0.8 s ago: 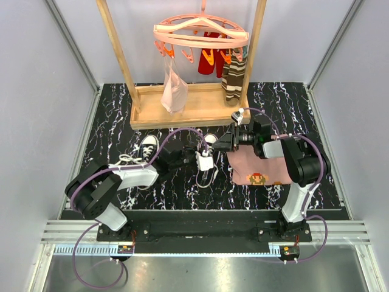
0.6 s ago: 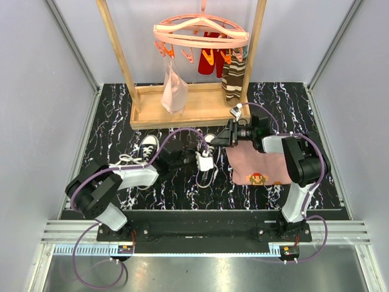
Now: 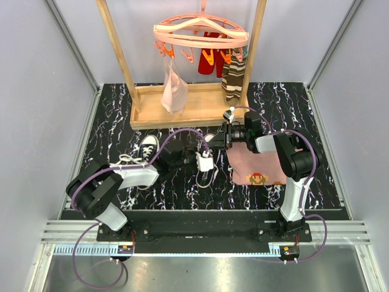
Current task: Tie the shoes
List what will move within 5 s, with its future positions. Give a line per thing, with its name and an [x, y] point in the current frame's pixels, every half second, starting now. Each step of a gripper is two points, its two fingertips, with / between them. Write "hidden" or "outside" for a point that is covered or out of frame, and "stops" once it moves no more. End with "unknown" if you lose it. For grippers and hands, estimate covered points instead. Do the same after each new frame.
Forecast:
robot's left gripper: [207, 150]/[207, 150] [207, 150]/[207, 151] [202, 149]/[203, 156] [196, 153]/[199, 162] [203, 147]/[206, 156] [204, 155]/[205, 157] [199, 161]/[199, 161] [194, 163]/[194, 163] [191, 167]/[191, 167] [190, 168]/[190, 168] [191, 164]/[193, 172]
robot's right gripper: [207, 145]/[208, 147] [208, 148]/[208, 148] [211, 147]/[211, 147] [212, 147]/[212, 147] [212, 147]/[212, 147] [212, 147]/[212, 147] [219, 142]/[219, 142] [227, 145]/[227, 145] [230, 147]/[230, 147] [230, 147]/[230, 147] [219, 145]/[223, 146]

